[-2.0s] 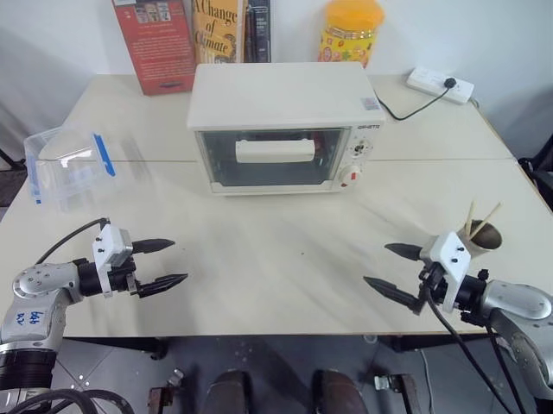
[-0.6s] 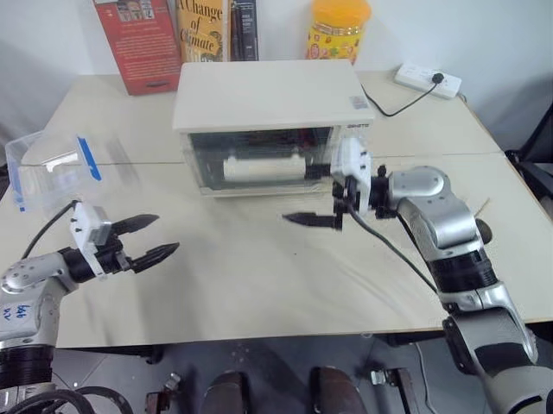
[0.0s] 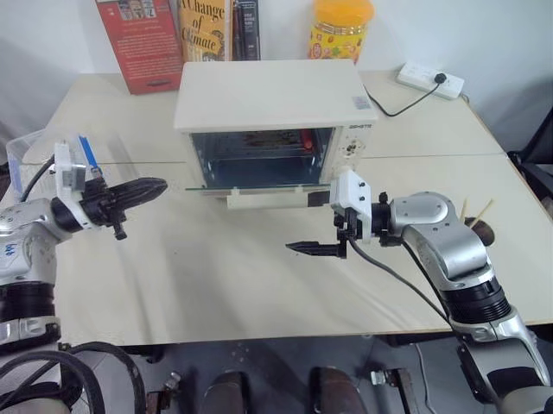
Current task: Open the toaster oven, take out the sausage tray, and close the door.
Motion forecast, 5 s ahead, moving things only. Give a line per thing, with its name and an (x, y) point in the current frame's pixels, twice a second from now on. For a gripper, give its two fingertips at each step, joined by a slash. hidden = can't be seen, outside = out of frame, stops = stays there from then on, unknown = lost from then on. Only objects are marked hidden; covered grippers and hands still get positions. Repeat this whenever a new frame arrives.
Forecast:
glass oven door with white handle: (264, 191) (268, 201) (275, 216) (274, 223) (262, 225) (257, 226) (255, 227) (251, 226) (250, 224) stops
metal baking tray: (264, 143) (268, 143) (274, 142) (274, 142) (258, 144) (252, 144) (250, 145) (246, 144) (244, 152) (242, 161) (243, 173)
red sausage: (306, 138) (310, 138) (316, 138) (316, 138) (302, 137) (296, 137) (294, 142) (289, 142) (290, 151) (290, 161) (294, 171)
left gripper: (167, 182)/(168, 185) (207, 186)/(208, 190) (225, 211)/(226, 215) (226, 225)/(226, 229) (201, 191)/(218, 219) (196, 185)/(215, 211) (201, 173)/(220, 195) (202, 160)/(222, 182) (202, 158)/(221, 179) (200, 156)/(219, 177) (184, 169)/(203, 191)
right gripper: (289, 200)/(285, 246) (294, 213)/(289, 256) (347, 246)/(340, 288) (289, 188)/(275, 218) (266, 154)/(259, 169) (259, 153)/(256, 167) (259, 159)/(257, 165) (259, 160)/(258, 164) (260, 170)/(259, 174) (260, 182)/(259, 187) (261, 193)/(261, 199)

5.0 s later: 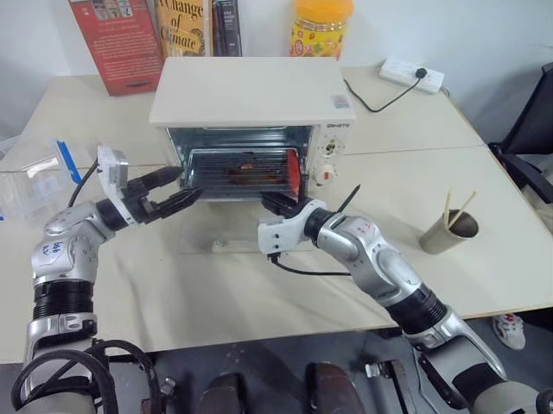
glass oven door with white handle: (248, 223) (248, 223) (251, 222) (256, 221) (260, 221) stops
metal baking tray: (243, 173) (245, 181) (243, 182) (239, 196) (234, 209) (235, 224) (237, 229) (240, 231) (224, 241) (197, 244) (165, 247)
red sausage: (294, 171) (297, 177) (269, 186) (264, 201) (260, 215) (260, 228) (263, 229) (267, 228) (252, 223) (223, 214) (187, 205)
left gripper: (184, 169)/(203, 191) (173, 173)/(190, 193) (171, 187)/(188, 205) (181, 197)/(191, 211) (192, 207)/(194, 217) (200, 219)/(198, 226) (203, 224)/(201, 230) (207, 226)/(204, 233) (190, 236)/(189, 243) (165, 244)/(165, 251) (134, 251)/(134, 259)
right gripper: (261, 193)/(261, 199) (257, 205)/(258, 211) (257, 208)/(258, 214) (257, 220)/(259, 226) (257, 232)/(260, 238) (259, 243)/(262, 249) (260, 242)/(265, 256) (261, 240)/(269, 281) (294, 260)/(299, 298) (308, 257)/(310, 275) (321, 255)/(322, 258)

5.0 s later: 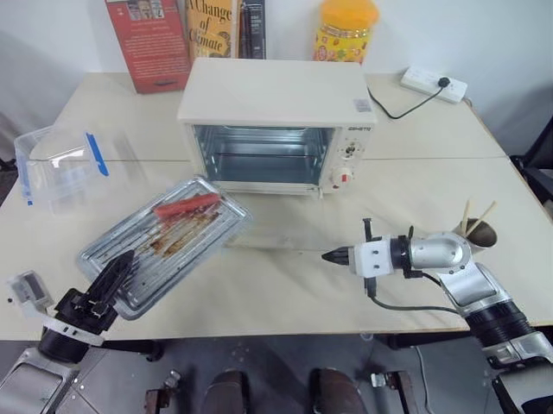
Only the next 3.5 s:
glass oven door with white handle: (263, 221) (263, 215) (263, 201) (265, 176) (265, 155) (270, 155) (275, 155) (277, 155)
metal baking tray: (165, 247) (126, 245) (107, 248) (143, 248) (188, 252) (225, 249) (262, 245) (278, 244)
red sausage: (187, 205) (141, 202) (120, 204) (160, 206) (210, 211) (250, 220) (290, 229) (308, 235)
left gripper: (134, 251)/(134, 259) (96, 256)/(99, 263) (79, 262)/(83, 269) (113, 257)/(116, 264) (156, 254)/(156, 261) (194, 245)/(195, 252) (231, 236)/(233, 242) (245, 231)/(248, 239)
right gripper: (321, 255)/(322, 258) (312, 241)/(313, 243) (303, 221)/(304, 224) (304, 192)/(305, 196) (311, 187)/(312, 191) (334, 198)/(332, 218) (358, 209)/(352, 244) (371, 214)/(362, 254)

